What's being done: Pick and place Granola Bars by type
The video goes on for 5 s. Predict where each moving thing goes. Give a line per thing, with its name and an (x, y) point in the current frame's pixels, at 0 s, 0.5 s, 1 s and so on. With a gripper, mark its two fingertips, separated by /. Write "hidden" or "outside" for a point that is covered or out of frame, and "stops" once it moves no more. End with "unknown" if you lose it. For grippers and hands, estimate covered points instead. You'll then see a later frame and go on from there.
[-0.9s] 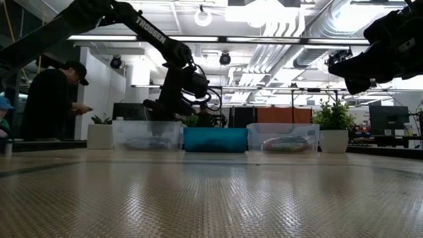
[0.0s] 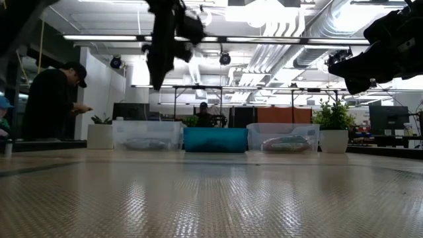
robot's left gripper: (153, 93)/(151, 93) (181, 25)/(181, 24) (166, 23)/(166, 23) (131, 30)/(131, 30) (110, 20)/(110, 20) (100, 17)/(100, 17) (96, 12)/(96, 11) (105, 57)/(105, 57) stops

